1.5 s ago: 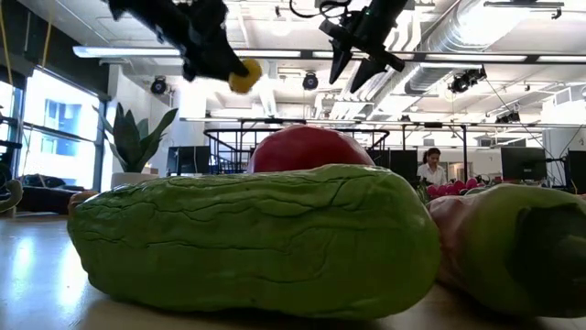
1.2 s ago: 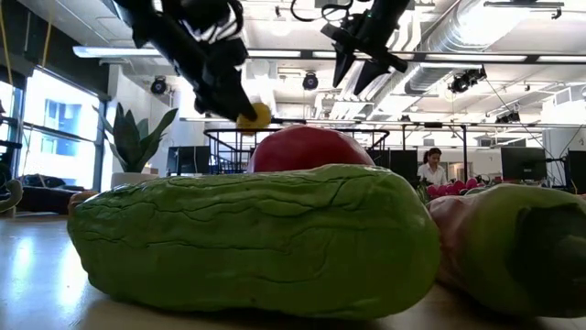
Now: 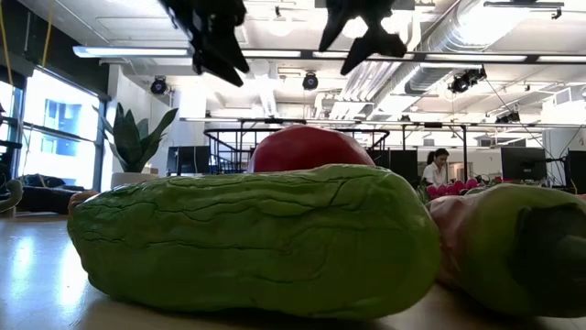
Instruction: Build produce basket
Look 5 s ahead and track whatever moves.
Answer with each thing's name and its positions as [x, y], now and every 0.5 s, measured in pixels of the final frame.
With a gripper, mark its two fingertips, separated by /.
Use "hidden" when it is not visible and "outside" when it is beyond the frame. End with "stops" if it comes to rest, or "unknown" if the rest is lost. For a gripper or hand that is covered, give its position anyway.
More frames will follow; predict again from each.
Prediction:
robot's left gripper: [240, 84]/[248, 74] [214, 67]/[218, 53] [211, 60]/[211, 44] stops
robot's right gripper: [322, 53]/[341, 73] [327, 19]/[351, 48] [326, 47]/[359, 75] [334, 92]/[371, 116] [336, 95]/[368, 118] [341, 142]/[374, 156] [334, 179]/[369, 187] [333, 205]/[369, 209] [341, 208]/[366, 210] [336, 139]/[359, 148] [319, 56]/[334, 71]

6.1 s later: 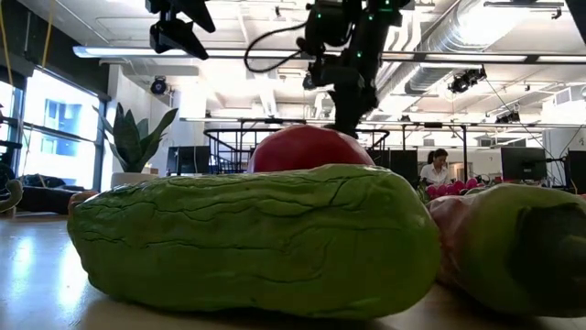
robot's left gripper: [210, 61]/[218, 39] [208, 62]/[217, 40] [213, 79]/[222, 57] [226, 95]/[222, 79] [252, 125]/[241, 117] [262, 165]/[249, 164] [264, 181]/[249, 185] [266, 176]/[254, 184] [262, 173]/[250, 184] [267, 173]/[265, 184] [262, 201]/[260, 219]
robot's right gripper: [339, 140]/[343, 141] [347, 154]/[353, 155] [346, 153]/[356, 155] [341, 119]/[355, 121] [354, 95]/[371, 95] stops

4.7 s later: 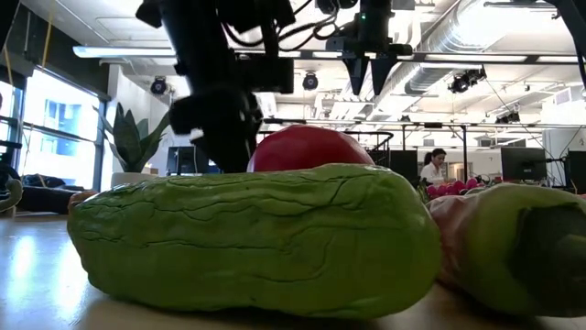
robot's left gripper: [265, 185]/[264, 199] [262, 204]/[260, 222] [257, 184]/[255, 196] [272, 106]/[278, 107] [272, 86]/[282, 87] [270, 97]/[283, 95] [264, 97]/[276, 93] [228, 69]/[236, 60] [202, 65]/[203, 52] [196, 62]/[191, 47] [194, 61]/[192, 43]
robot's right gripper: [357, 95]/[375, 95] [358, 95]/[376, 95] [356, 80]/[374, 82] [341, 36]/[359, 45] [339, 33]/[359, 43] [339, 33]/[359, 43] [340, 30]/[357, 42] [337, 13]/[354, 30] outside/[374, 19] outside/[411, 20] outside/[403, 8]

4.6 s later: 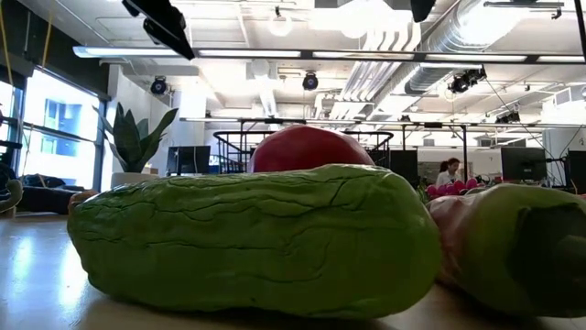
red tomato: [311, 179] [311, 179] [311, 179] [311, 179] [311, 179] [327, 181] [352, 179] [334, 139] [306, 89] [303, 71] [339, 100]
robot's left gripper: [196, 61]/[190, 46] [193, 61]/[192, 43] [182, 68]/[186, 47] [179, 65]/[183, 42] [171, 69]/[175, 47] [161, 74]/[164, 56] stops
robot's right gripper: outside/[419, 22] outside/[400, 3] outside outside/[377, 27] [294, 46]/[368, 111] [275, 159]/[361, 188] [300, 196]/[365, 210] [292, 78]/[348, 115] [260, 40]/[300, 68] [287, 73]/[314, 85] [334, 105]/[350, 109]

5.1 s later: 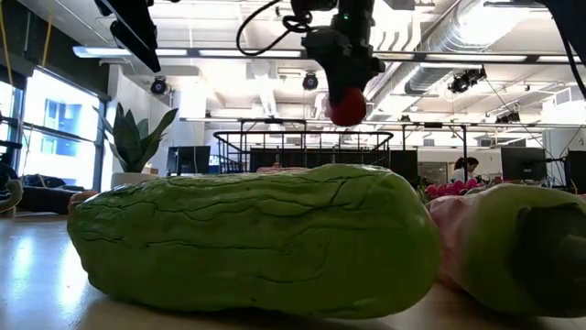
red tomato: [346, 106] [350, 120] hidden hidden hidden hidden hidden hidden hidden hidden hidden
robot's left gripper: [163, 74]/[164, 58] [162, 74]/[165, 58] [162, 75]/[166, 57] [145, 73]/[144, 52] [92, 67]/[91, 36] [26, 51]/[48, 18] outside/[25, 53] outside/[24, 105] outside/[10, 140] outside/[0, 182] outside/[5, 212]
robot's right gripper: [337, 107]/[351, 111] [346, 135]/[354, 137] [347, 136]/[356, 139] [343, 120]/[359, 129] [329, 97]/[353, 110] [336, 86]/[354, 103] [338, 84]/[352, 101] stops

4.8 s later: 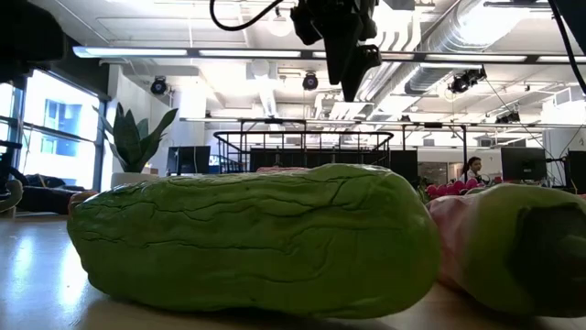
dark round fruit: hidden hidden hidden hidden [72, 117] [150, 100] [195, 96] [240, 89] [261, 92] [276, 129] [287, 169]
robot's left gripper: outside/[6, 198] outside/[0, 220] outside outside/[10, 194] [109, 133]/[132, 127] [169, 105]/[182, 99] [208, 101]/[215, 96] [243, 94]/[250, 86] [258, 85]/[268, 79] [268, 122]/[276, 114] [265, 132]/[275, 124]
robot's right gripper: [336, 86]/[349, 102] [336, 86]/[349, 102] [337, 86]/[349, 102] [337, 86]/[349, 102] [340, 85]/[359, 101] [334, 91]/[362, 102] [329, 100]/[363, 105] [329, 108]/[364, 111] [334, 115]/[366, 117] [343, 122]/[372, 123] [344, 122]/[373, 123]

